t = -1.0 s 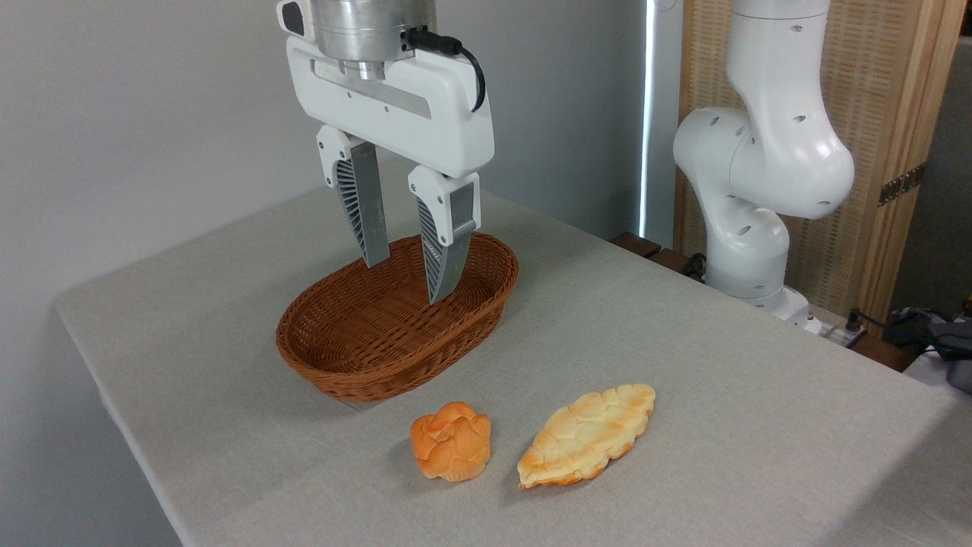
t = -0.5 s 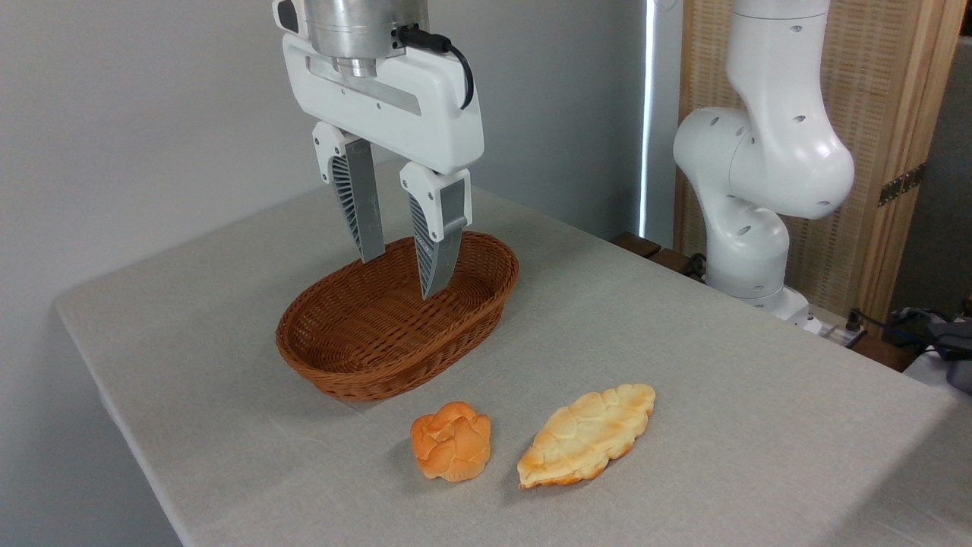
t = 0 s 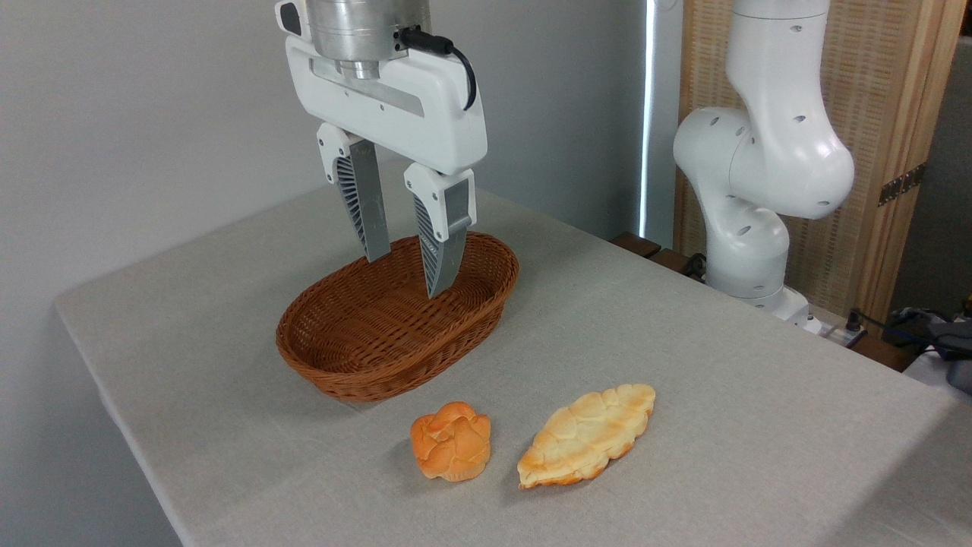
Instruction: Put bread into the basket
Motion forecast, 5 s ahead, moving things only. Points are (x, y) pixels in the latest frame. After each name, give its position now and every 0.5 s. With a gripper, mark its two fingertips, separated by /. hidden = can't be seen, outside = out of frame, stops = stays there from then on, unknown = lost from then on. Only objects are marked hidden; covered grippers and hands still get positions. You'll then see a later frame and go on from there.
round orange bread roll: (451, 441) (451, 441) (451, 441) (451, 441) (451, 441) (451, 441) (450, 441) (448, 442) (447, 443) (447, 387) (393, 324)
robot gripper: (378, 257)/(439, 293) (380, 257)/(440, 293) (381, 268)/(438, 306) (413, 311)/(451, 357) (438, 348)/(428, 408) (448, 393)/(414, 454) (445, 403)/(415, 458) (441, 408)/(417, 456) (437, 414)/(419, 455) (434, 360)/(420, 401) (375, 315)/(384, 339)

